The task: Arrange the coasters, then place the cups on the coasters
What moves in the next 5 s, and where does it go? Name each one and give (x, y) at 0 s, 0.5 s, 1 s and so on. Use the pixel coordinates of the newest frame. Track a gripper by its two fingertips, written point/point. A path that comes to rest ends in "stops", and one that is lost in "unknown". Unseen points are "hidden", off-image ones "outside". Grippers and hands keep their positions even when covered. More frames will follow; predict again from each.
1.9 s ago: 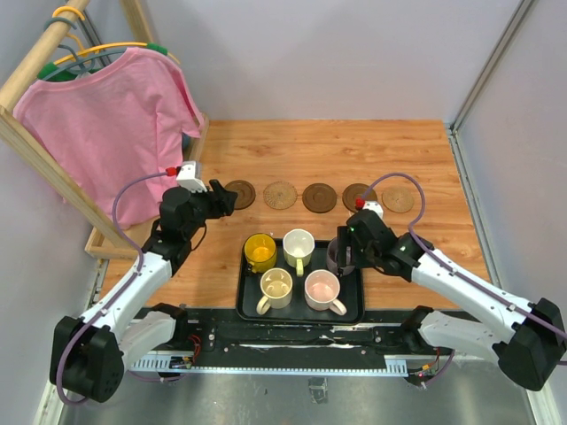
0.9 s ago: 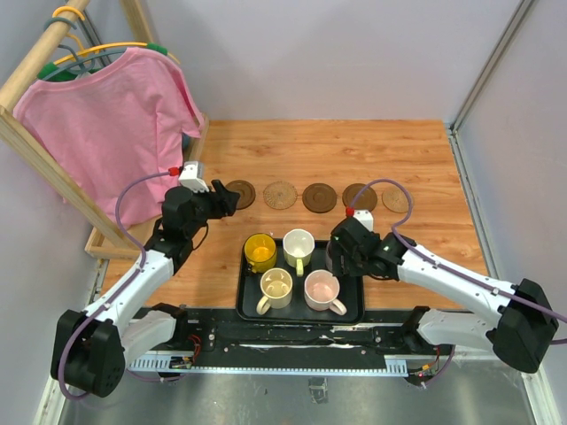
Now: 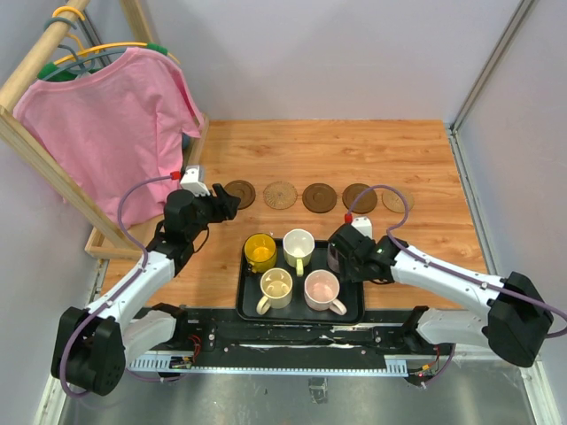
purple mug: (342, 257) (341, 256) (341, 255) (340, 254) (340, 253) (340, 253) (339, 252) (345, 240) (364, 220) (395, 199) (410, 188)
robot's left gripper: (222, 199)/(239, 198) (222, 199)/(238, 198) (222, 200)/(238, 199) (222, 201)/(238, 199) (222, 201)/(238, 200) (222, 201)/(239, 200) (222, 203)/(239, 202) (223, 203)/(239, 202) (230, 221)/(245, 220) (233, 237)/(247, 236) (234, 236)/(247, 235)
robot's right gripper: (346, 275)/(362, 273) (342, 273)/(354, 271) (345, 273)/(350, 273) (345, 273)/(349, 272) (344, 277)/(354, 275) (344, 271)/(353, 270) (343, 271)/(347, 271) (348, 268)/(352, 267) (364, 241)/(368, 240) (401, 213)/(406, 214) (405, 207)/(410, 208)

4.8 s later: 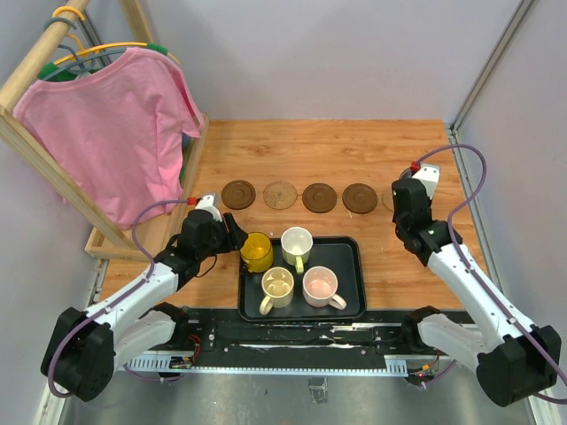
robot's left gripper: (233, 236)/(246, 235) (235, 239)/(249, 238) (238, 240)/(251, 239) (240, 231)/(254, 230) (240, 227)/(255, 226) stops
robot's right gripper: (408, 208)/(412, 209) (405, 205)/(410, 206) (408, 209)/(413, 210) (403, 207)/(408, 208) (403, 204)/(407, 204) (401, 208)/(405, 208) (400, 210)/(404, 210) (396, 207)/(408, 208) (393, 207)/(417, 210) (381, 217)/(397, 217) (360, 244)/(369, 243)

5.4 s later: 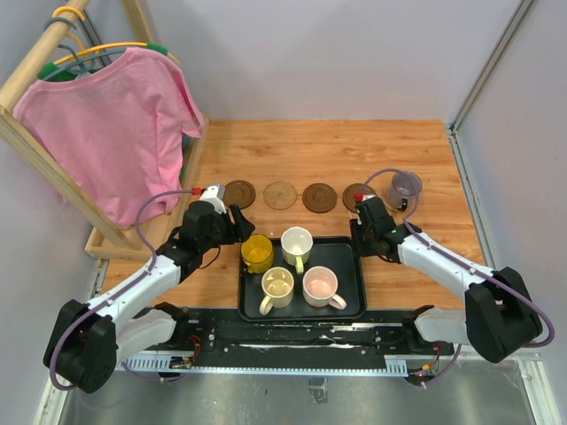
robot's right gripper: (354, 250)/(363, 249) (355, 257)/(357, 256) (355, 259)/(357, 258) (352, 263)/(367, 261) (346, 253)/(376, 246) (336, 290)/(362, 274) (332, 309)/(356, 289) (326, 307)/(344, 292) (323, 304)/(336, 293) (326, 305)/(335, 297) (331, 305)/(334, 302)

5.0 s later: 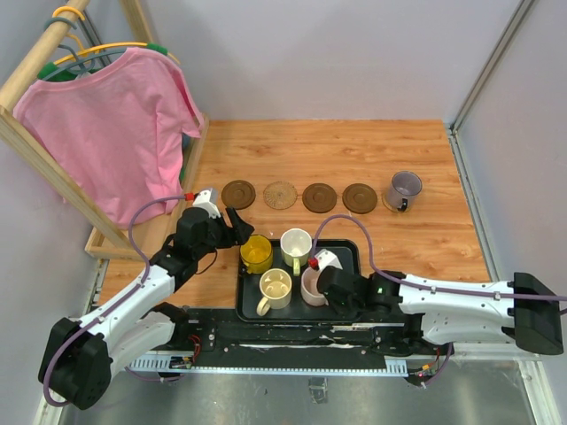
pink mug: (318, 287) (331, 263) hidden hidden (363, 185) (361, 189) stops
robot's left gripper: (233, 229)/(253, 227) (235, 229)/(254, 227) (237, 220)/(258, 219) (242, 209)/(262, 209) stops
robot's right gripper: (331, 305)/(334, 302) (344, 271)/(348, 269) (356, 227)/(360, 227) (363, 212)/(367, 212) (362, 203)/(366, 203) (360, 207)/(364, 207) stops

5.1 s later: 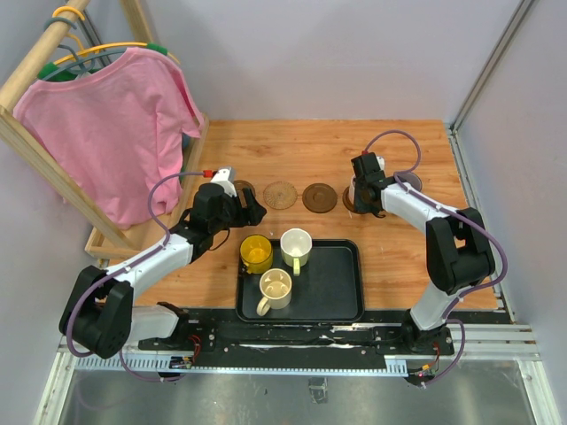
robot's left gripper: (245, 210)/(265, 210) (245, 210)/(265, 210) (245, 210)/(266, 210) (246, 210)/(266, 209) (245, 210)/(265, 209) (248, 211)/(268, 211) (250, 216)/(269, 216) (253, 217)/(271, 217) stops
robot's right gripper: (360, 209)/(367, 210) (359, 209)/(366, 210) (358, 212)/(364, 212) (354, 213)/(369, 213) (343, 212)/(372, 210) (309, 248)/(339, 237) (293, 258)/(322, 244) (289, 265)/(317, 251) (293, 269)/(319, 257) (299, 269)/(309, 264) (306, 268)/(310, 266)

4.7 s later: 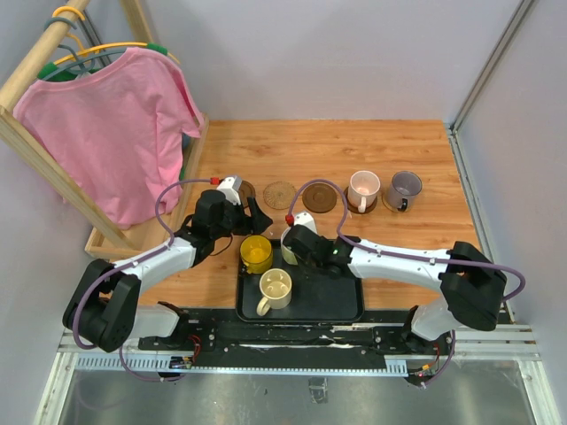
pale green mug with white interior: (297, 247) hidden hidden hidden hidden (320, 186) stops
robot's left gripper: (253, 220)/(272, 220) (253, 219)/(272, 219) (246, 212)/(266, 213) (245, 211)/(265, 212) (245, 212)/(266, 212) (246, 213)/(266, 213) (246, 213)/(266, 213) (246, 213)/(266, 213) (246, 214)/(266, 214) (247, 214)/(267, 214) (242, 215)/(264, 216)
robot's right gripper: (302, 267)/(306, 266) (311, 259)/(315, 257) (314, 218)/(318, 217) (319, 200)/(323, 200) (318, 202)/(322, 202) (318, 202)/(322, 202) (318, 204)/(322, 204) (319, 204)/(323, 204) (314, 204)/(327, 204) (317, 212)/(333, 212) (318, 208)/(346, 208)

